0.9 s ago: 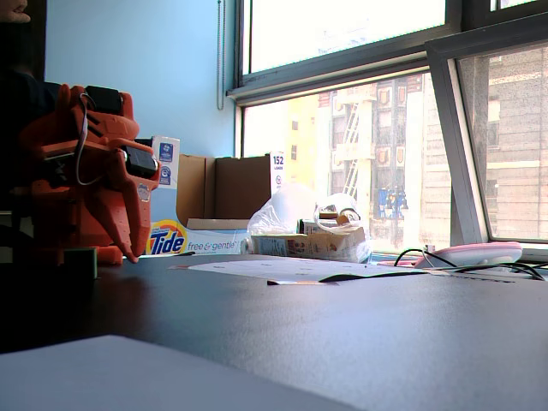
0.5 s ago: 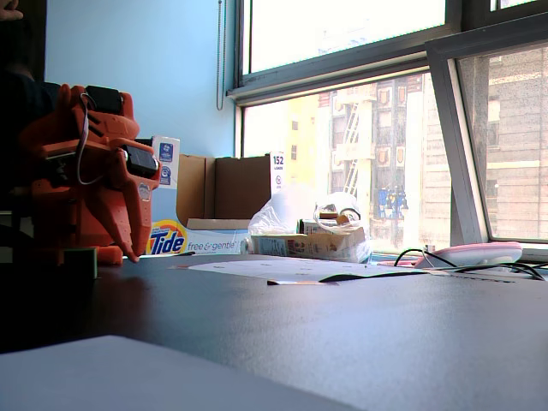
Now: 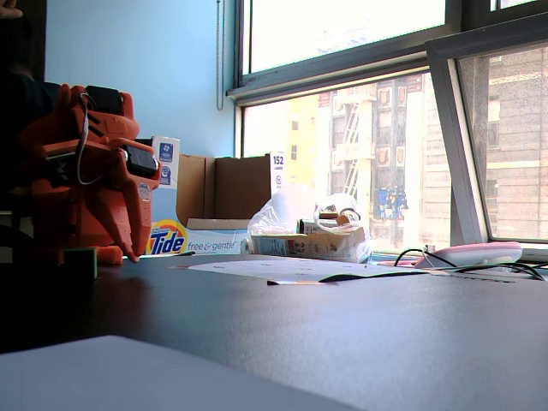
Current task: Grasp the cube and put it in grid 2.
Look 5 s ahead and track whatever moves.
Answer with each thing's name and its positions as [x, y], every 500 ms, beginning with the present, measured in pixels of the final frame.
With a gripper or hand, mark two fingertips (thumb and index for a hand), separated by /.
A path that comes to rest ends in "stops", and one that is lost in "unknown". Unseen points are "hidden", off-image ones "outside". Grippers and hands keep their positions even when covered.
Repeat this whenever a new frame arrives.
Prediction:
green cube: [81, 265] [81, 265] [81, 265] [81, 265] [81, 265] [81, 265] [81, 265] [81, 265] [85, 247] [149, 183] [239, 169]
orange gripper: [135, 262]/[139, 255] [135, 262]/[139, 255] [134, 261]/[137, 255] [122, 258]/[124, 253] [102, 254]/[102, 249] [84, 252]/[81, 248] [74, 263]/[64, 261] [79, 265]/[75, 261] [85, 252]/[85, 248] [139, 185]/[156, 183] [226, 175]/[252, 169]
human hand: [12, 16]/[22, 14] [13, 20]/[22, 17] [17, 22]/[27, 19] [19, 23]/[28, 20] [19, 23]/[29, 21] [23, 26]/[31, 22] [38, 37]/[38, 26] [35, 27]/[32, 16] [26, 19]/[33, 15] [18, 17]/[28, 13] [17, 18]/[27, 15]

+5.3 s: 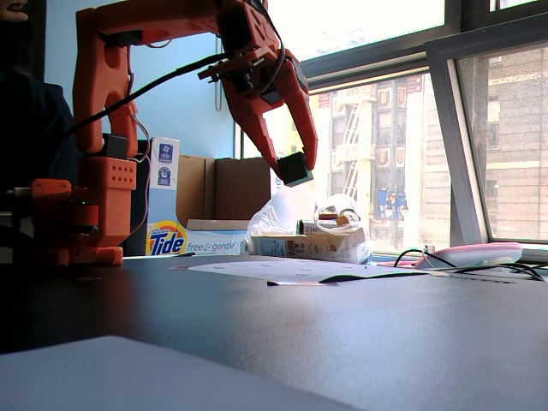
green cube: [295, 170] [322, 212] [329, 243] [339, 260] [344, 261] [349, 262] stops
orange gripper: [282, 179]/[311, 170] [308, 221]/[337, 215] [316, 251]/[345, 245] [326, 267]/[356, 261] [328, 270]/[367, 263] [330, 245]/[375, 233] [294, 132]/[333, 104] [140, 143]/[169, 113] [126, 238]/[150, 222] [132, 259]/[139, 253] [133, 262]/[137, 256]
human hand: [17, 20]/[27, 16] [19, 22]/[28, 18] [21, 22]/[31, 18] [20, 21]/[30, 17] [17, 21]/[27, 16] [15, 21]/[25, 16] [15, 21]/[24, 16] outside [19, 26]/[29, 20] [17, 29]/[27, 22] [10, 47]/[9, 37]

